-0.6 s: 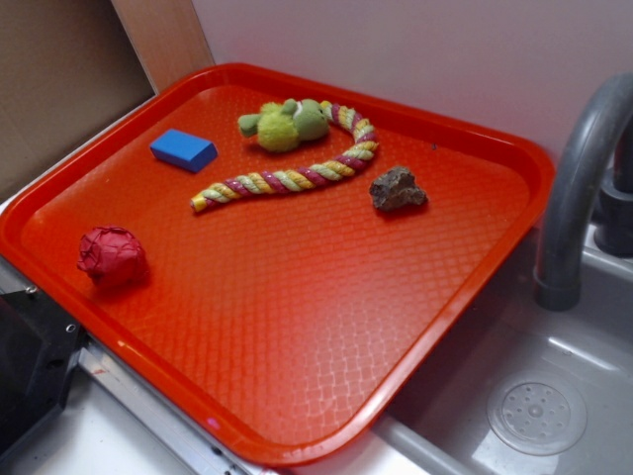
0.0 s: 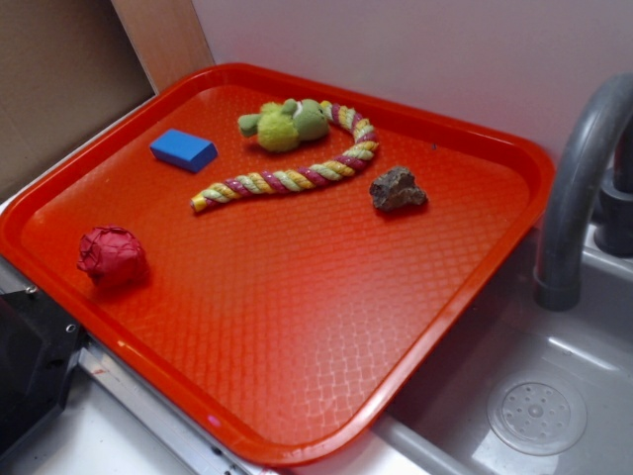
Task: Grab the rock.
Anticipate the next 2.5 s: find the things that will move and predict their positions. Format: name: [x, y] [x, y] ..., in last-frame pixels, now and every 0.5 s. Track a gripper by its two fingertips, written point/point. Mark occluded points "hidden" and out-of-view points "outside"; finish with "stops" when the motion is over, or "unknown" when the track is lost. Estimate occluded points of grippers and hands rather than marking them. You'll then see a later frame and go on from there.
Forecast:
robot's right gripper: outside [130, 48]/[156, 70] [282, 99]/[317, 131] [358, 135]/[394, 172] [389, 169]/[420, 212] [396, 183]/[420, 216]

